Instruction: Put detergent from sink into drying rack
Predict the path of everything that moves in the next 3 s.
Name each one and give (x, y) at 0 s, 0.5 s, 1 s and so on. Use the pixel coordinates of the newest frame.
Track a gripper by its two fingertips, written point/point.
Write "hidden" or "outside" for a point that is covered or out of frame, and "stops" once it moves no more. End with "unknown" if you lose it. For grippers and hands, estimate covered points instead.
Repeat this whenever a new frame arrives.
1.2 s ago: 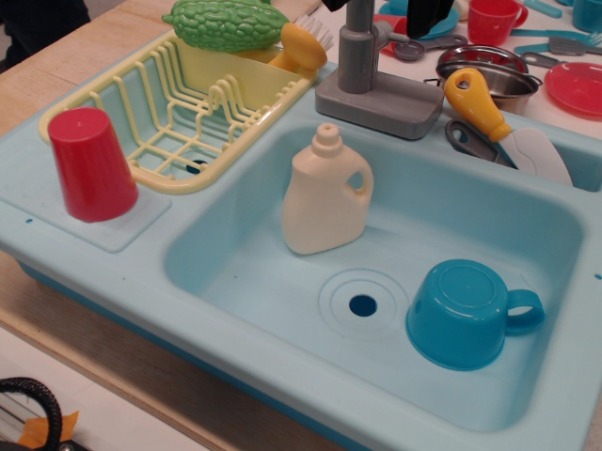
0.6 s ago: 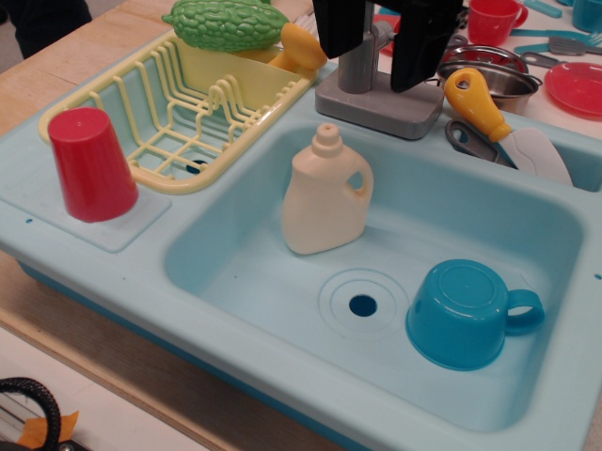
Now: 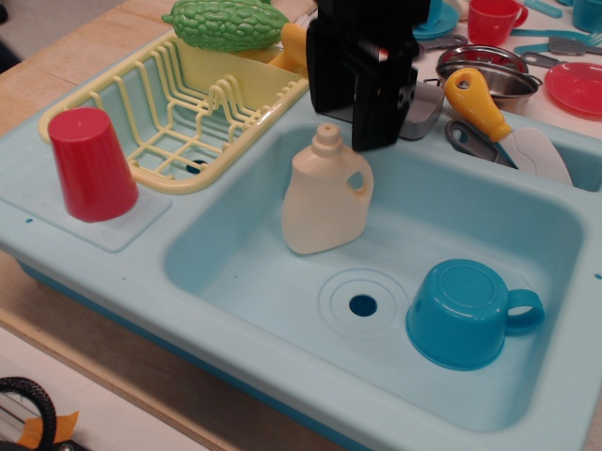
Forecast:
cream detergent bottle: (325, 196) (322, 190) (298, 142) (274, 94) (249, 45) (175, 61) (141, 144)
black robot gripper: (329, 111)/(374, 148) (320, 151)/(363, 190) (297, 101)/(336, 134) (273, 50)/(309, 78) (250, 0)/(282, 22) (167, 25)/(190, 48) (139, 21)/(154, 67)

